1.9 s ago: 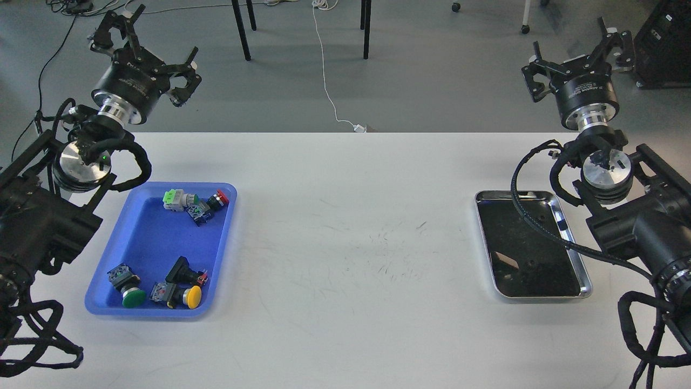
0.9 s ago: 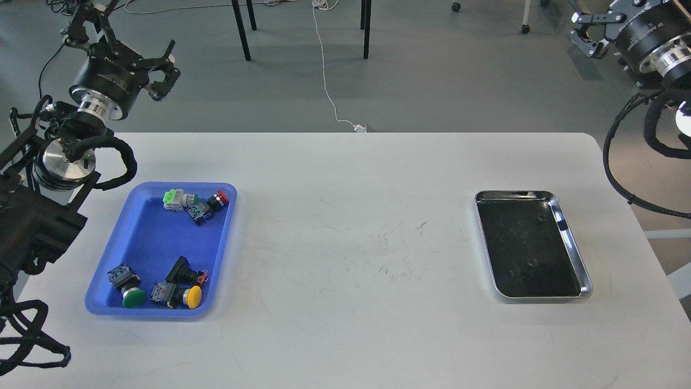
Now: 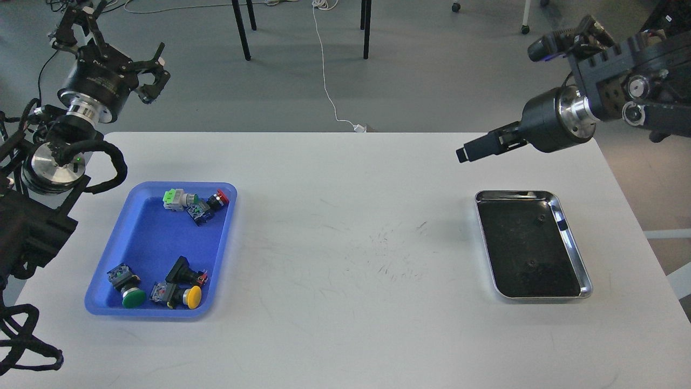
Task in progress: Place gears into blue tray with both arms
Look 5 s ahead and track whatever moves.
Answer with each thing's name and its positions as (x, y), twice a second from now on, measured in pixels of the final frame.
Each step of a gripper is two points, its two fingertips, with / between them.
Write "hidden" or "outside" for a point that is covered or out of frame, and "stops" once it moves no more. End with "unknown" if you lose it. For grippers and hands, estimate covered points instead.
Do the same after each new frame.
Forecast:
robot's left gripper: (104, 8)/(157, 45) (104, 19)/(157, 55) (105, 21)/(157, 56) (106, 23)/(158, 58) (102, 22)/(154, 57) (104, 23)/(155, 58) (93, 18)/(146, 54) (82, 13)/(137, 50) (84, 12)/(138, 50) (72, 9)/(127, 47) (72, 9)/(127, 47)
robot's right gripper: (462, 157)/(498, 145) (535, 234)/(559, 214) (528, 225)/(549, 206) (528, 231)/(549, 213) (531, 222)/(552, 204) (534, 228)/(547, 218) (530, 222)/(537, 217) (489, 203)/(496, 198) (369, 237)/(375, 231) (354, 264)/(360, 258) (345, 265)/(365, 246)

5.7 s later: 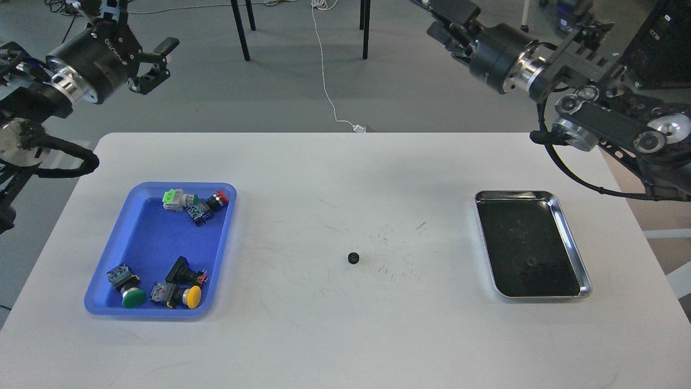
small black gear: (353, 258) (353, 258) hidden hidden (353, 258) (353, 258) (352, 256) (338, 228) hidden hidden (172, 237)
robot's left gripper: outside/(170, 39) (314, 51)/(296, 81) (375, 190)/(344, 170) (367, 268)/(352, 240) (375, 268)/(360, 242) (361, 262)/(352, 247) (358, 258)/(354, 253) (286, 194)/(282, 190) (177, 222)/(172, 219) (178, 233)/(146, 219) (159, 113)/(136, 134)
robot's right gripper: (405, 1)/(422, 33) outside (618, 45)/(559, 81) (620, 112)/(558, 135) (629, 159)/(570, 178) (629, 162)/(570, 181) (640, 159)/(580, 178) (644, 155)/(584, 173) (642, 152)/(581, 171) (644, 151)/(583, 170) outside/(630, 92)

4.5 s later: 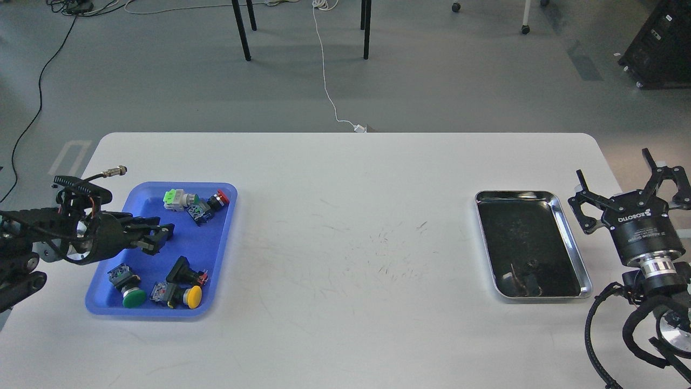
small black gear: (532, 264) (532, 264) (532, 264) (532, 264) (532, 264) hidden hidden hidden (417, 230) (366, 273) (360, 266)
robot's left gripper: (179, 232)/(147, 218) (159, 107)/(137, 130) (121, 8)/(157, 56) (129, 16)/(178, 55) (129, 12)/(178, 51) (121, 7)/(173, 46) (121, 8)/(173, 47) (111, 6)/(164, 45) (109, 5)/(161, 44) outside/(137, 39) outside/(133, 35)
robot's right gripper: (644, 150)/(583, 169) outside/(629, 89) (545, 22)/(533, 72) (447, 176)/(478, 171) (519, 255)/(541, 226) (527, 267)/(540, 250) (530, 269)/(537, 261) (508, 240)/(512, 235) (378, 236)/(381, 231) (365, 277)/(369, 270) (360, 270)/(373, 249)

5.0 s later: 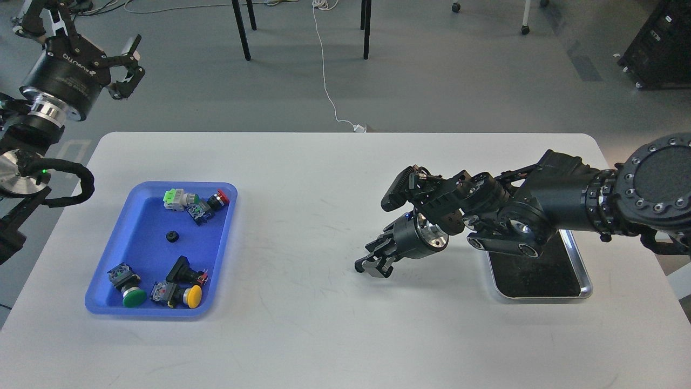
small black gear: (360, 266) (360, 266) (360, 266) (360, 266) (360, 266) (360, 266) hidden hidden hidden hidden (151, 241)
robot's left gripper: outside/(134, 35) (174, 8)/(190, 56) (337, 137)/(315, 140) (370, 281)/(354, 244) (369, 273)/(356, 252) (381, 276)/(368, 256) (366, 274)/(359, 264) (349, 251)/(346, 247) (222, 231)/(218, 227) (181, 245)/(175, 241) (158, 248)/(133, 232)
robot's right gripper: (361, 269)/(374, 248) (431, 107)/(457, 116) (571, 43)/(546, 88) (647, 108)/(593, 141) (634, 122)/(581, 154) (630, 116)/(576, 149) (632, 116)/(577, 148) (637, 112)/(582, 145) stops

